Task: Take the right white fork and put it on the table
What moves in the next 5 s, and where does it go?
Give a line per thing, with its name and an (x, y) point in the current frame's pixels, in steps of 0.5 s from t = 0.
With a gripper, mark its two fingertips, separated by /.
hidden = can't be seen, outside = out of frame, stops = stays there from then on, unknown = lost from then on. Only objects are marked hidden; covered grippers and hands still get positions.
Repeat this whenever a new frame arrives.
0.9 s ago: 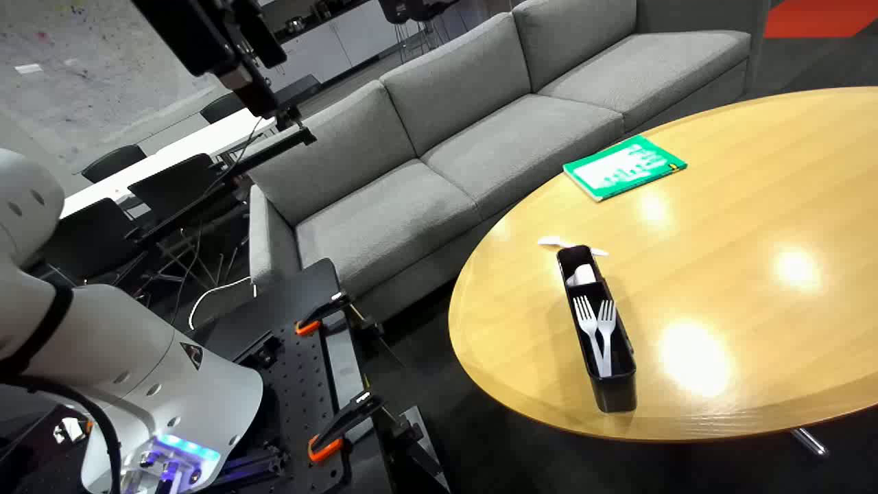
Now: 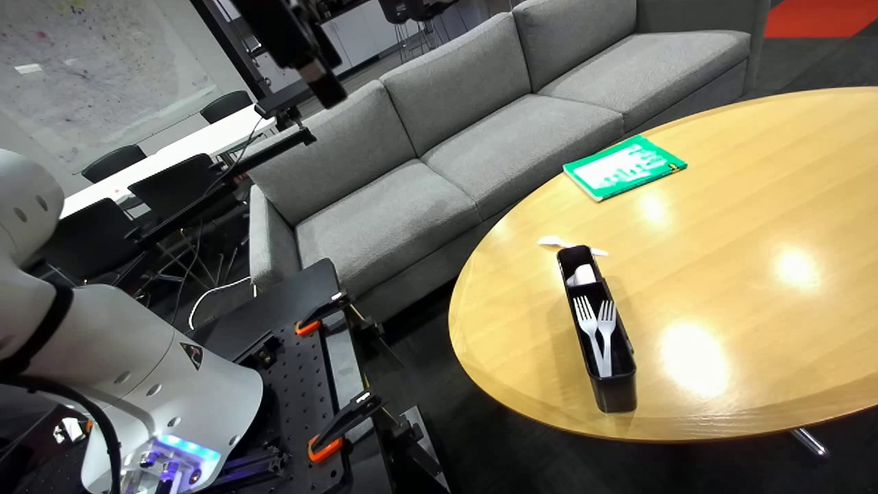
white plastic fork: (606, 335) (606, 335) (606, 335) (606, 335) (606, 335) (606, 335) (606, 335) (606, 335) (607, 336) (613, 334) (612, 310)
gripper: (340, 98)/(335, 67) (472, 165)/(451, 138) (531, 249)/(515, 211) (538, 255)/(525, 215) (555, 273)/(546, 232) (583, 300)/(576, 256) (606, 320)/(599, 274) (618, 332)/(612, 290) (622, 329)/(620, 313) (629, 320)/(629, 318) (629, 278)/(628, 276)

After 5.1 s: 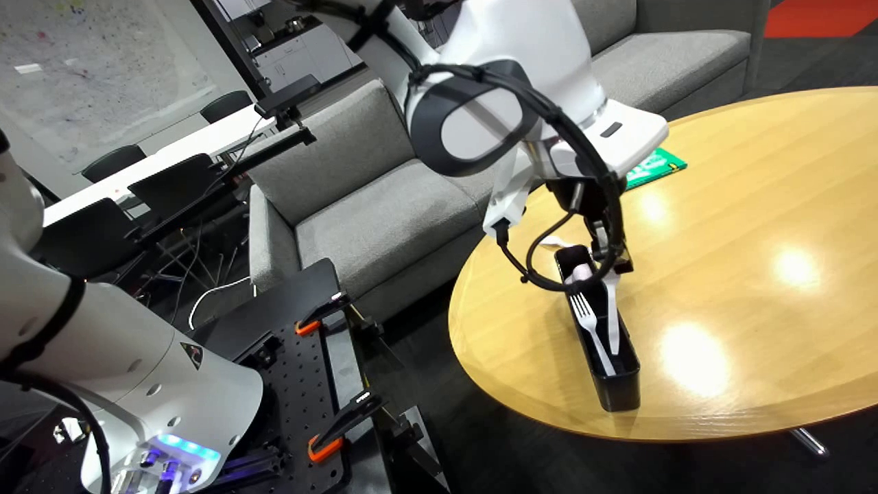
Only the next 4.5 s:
white plastic fork: (612, 306) (582, 236) (499, 218) (477, 227) (477, 237) (484, 256) (501, 275) (516, 296) (525, 320) (525, 320)
gripper: (627, 269)/(626, 267) (595, 195)/(594, 193) (504, 181)/(503, 181) (477, 191)/(477, 191) (478, 198)/(477, 197) (482, 230)/(482, 229) (497, 252)/(497, 252) (520, 263)/(519, 262) (520, 245)/(518, 239) (508, 189)/(500, 178)

